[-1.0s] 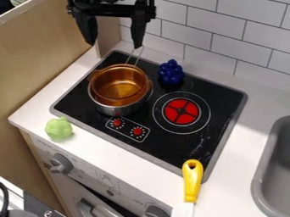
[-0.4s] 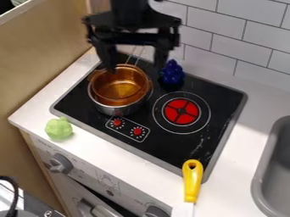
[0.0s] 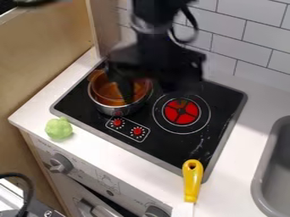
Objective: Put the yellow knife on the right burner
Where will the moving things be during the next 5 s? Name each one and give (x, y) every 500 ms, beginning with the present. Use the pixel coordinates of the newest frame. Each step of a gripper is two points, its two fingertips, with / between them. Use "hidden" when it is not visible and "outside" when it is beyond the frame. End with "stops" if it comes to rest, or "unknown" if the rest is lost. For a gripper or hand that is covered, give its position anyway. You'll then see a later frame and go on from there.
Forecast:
toy knife with yellow handle: (187, 209) (187, 209) (187, 209) (187, 209) (187, 209) (187, 209) (182, 204) (167, 182) (151, 128) (163, 106) (167, 107)
black robot gripper: (128, 102)/(179, 105) (140, 135)/(189, 139) (151, 168)/(200, 174) (158, 173)/(206, 178) (166, 178)/(213, 182) (169, 182)/(214, 186) (171, 178)/(202, 182) (163, 156)/(185, 160) (146, 105)/(167, 106) (156, 87)/(177, 88) (153, 83)/(180, 85)

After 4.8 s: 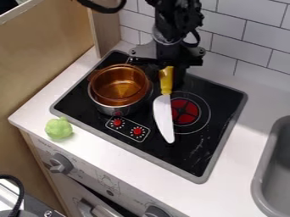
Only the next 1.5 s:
toy knife with yellow handle: (165, 104) (169, 112) stops
black robot gripper: (157, 85)/(177, 86) (148, 81)/(185, 82) (136, 67)/(177, 70) (111, 57)/(156, 61)

